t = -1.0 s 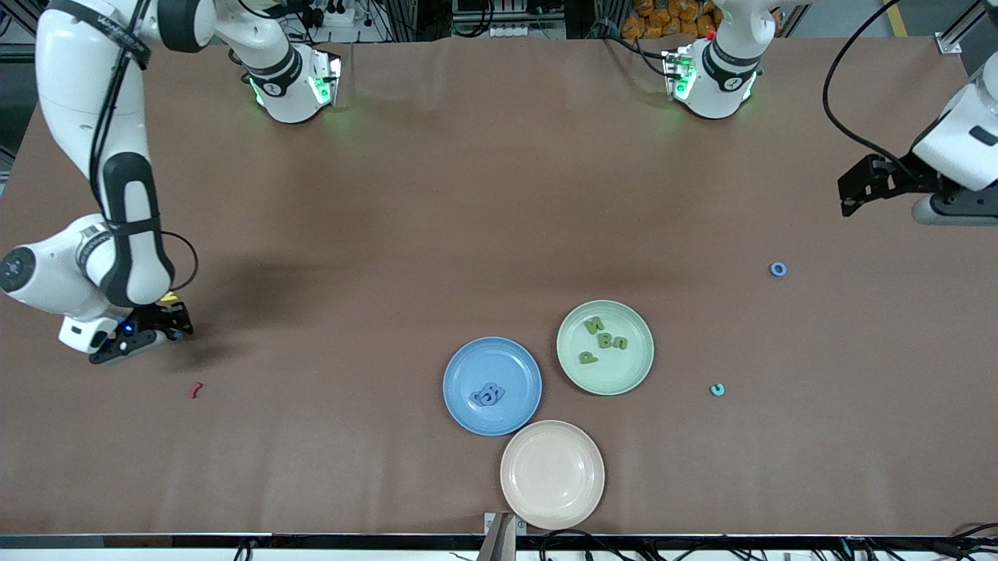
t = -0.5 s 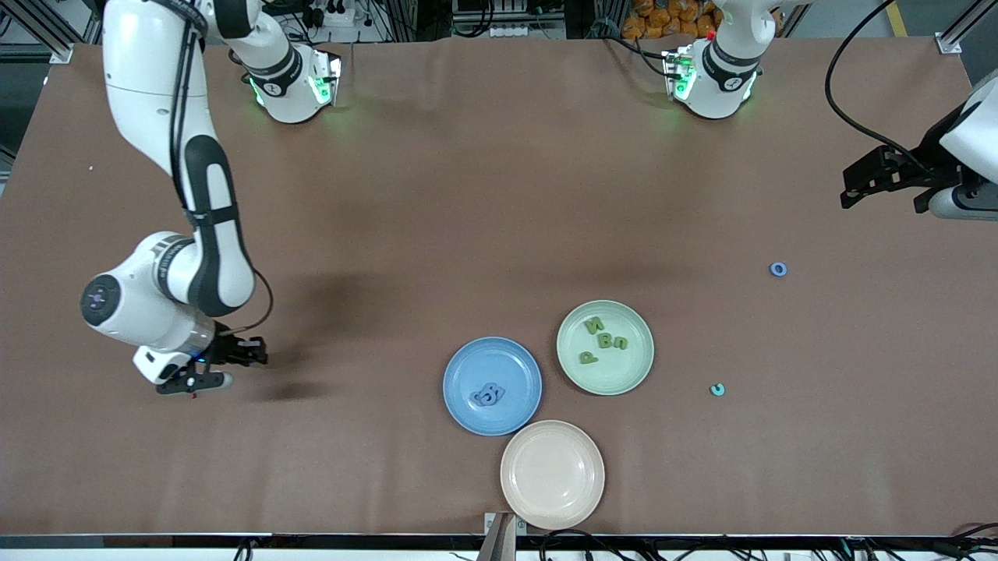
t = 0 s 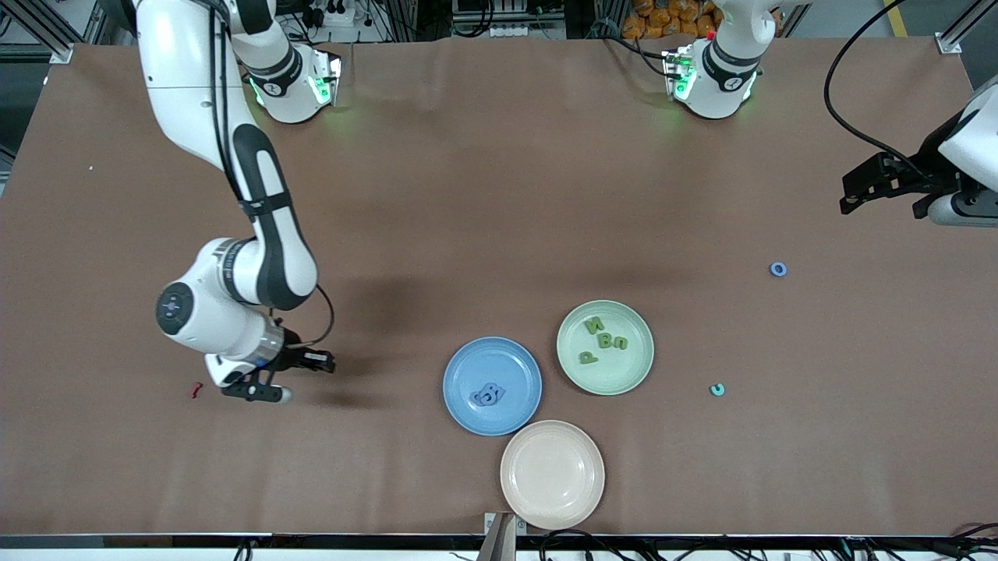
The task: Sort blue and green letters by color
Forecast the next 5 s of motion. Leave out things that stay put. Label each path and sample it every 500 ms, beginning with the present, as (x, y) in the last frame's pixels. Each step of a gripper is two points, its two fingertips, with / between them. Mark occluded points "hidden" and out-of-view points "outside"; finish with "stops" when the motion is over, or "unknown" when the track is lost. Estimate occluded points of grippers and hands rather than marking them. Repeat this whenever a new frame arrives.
robot's left gripper: (844, 210)/(911, 213) (840, 207)/(907, 211) (839, 200)/(906, 205) (829, 193)/(896, 199) (827, 192)/(895, 198) (833, 193)/(900, 198) (834, 194)/(902, 199) (838, 197)/(905, 201) (838, 199)/(905, 203) (837, 206)/(903, 210) (837, 207)/(903, 211)
robot's right gripper: (320, 366)/(334, 368) (407, 367)/(419, 374) (452, 373)/(461, 382) (452, 364)/(474, 387) (418, 362)/(449, 383) (345, 366)/(381, 381) (294, 361)/(332, 371) (276, 330)/(316, 338) (260, 289)/(302, 295) (236, 266)/(282, 271) (191, 252)/(245, 251)

